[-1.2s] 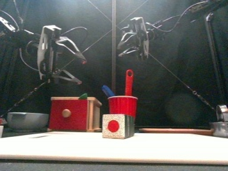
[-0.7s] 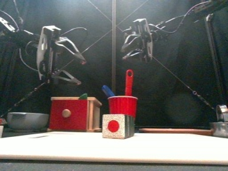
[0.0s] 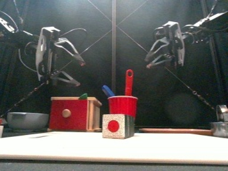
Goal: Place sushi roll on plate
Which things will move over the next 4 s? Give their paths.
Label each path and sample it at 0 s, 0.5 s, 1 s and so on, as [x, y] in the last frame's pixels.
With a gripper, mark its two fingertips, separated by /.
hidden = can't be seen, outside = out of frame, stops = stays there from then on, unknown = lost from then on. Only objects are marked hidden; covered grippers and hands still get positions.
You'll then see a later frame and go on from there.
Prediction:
toy sushi roll: [119, 126] [119, 126] [119, 126] [119, 126] [119, 126] [119, 126] [119, 126] [132, 120] [165, 107]
robot's left gripper: [79, 83]/[84, 63] [77, 85]/[82, 64] [70, 91]/[74, 72] [62, 108]/[68, 92] [56, 113]/[63, 99] [56, 113]/[63, 99] [57, 112]/[63, 99] [55, 110]/[61, 97] [55, 106]/[60, 92]
robot's right gripper: [152, 54]/[155, 68] [158, 79]/[166, 95] [141, 80]/[152, 98] [129, 82]/[149, 104] [121, 97]/[147, 116] [112, 106]/[141, 123] [109, 115]/[138, 130] [124, 101]/[147, 113] [158, 93]/[176, 104]

